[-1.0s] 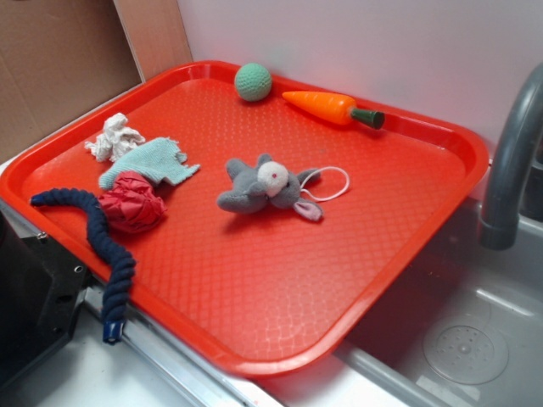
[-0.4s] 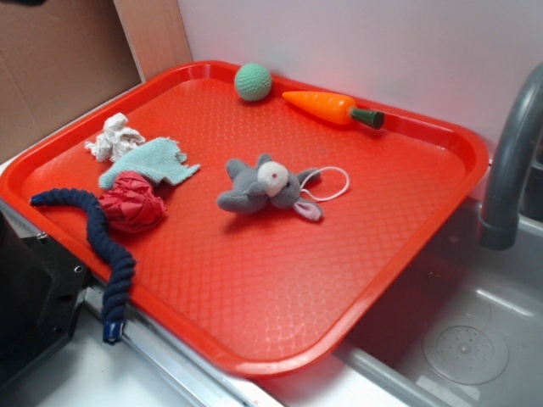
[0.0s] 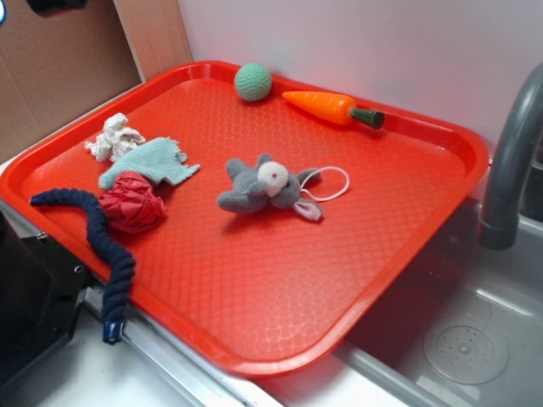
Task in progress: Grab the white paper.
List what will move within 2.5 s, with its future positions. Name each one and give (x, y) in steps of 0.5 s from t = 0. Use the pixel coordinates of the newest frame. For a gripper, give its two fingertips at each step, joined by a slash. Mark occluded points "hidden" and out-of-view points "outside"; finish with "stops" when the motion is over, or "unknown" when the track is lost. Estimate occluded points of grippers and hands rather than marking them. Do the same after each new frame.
crumpled white paper: (115, 139) (115, 139) (115, 139) (115, 140) (116, 143) (124, 121)
light blue cloth: (150, 164) (150, 164) (150, 164) (150, 164) (150, 164) (160, 173)
robot's right gripper: outside/(67, 11) (36, 67)/(102, 47) (84, 112)/(144, 98) (97, 140)/(153, 134) (119, 148)/(146, 145) (126, 127)/(145, 124)

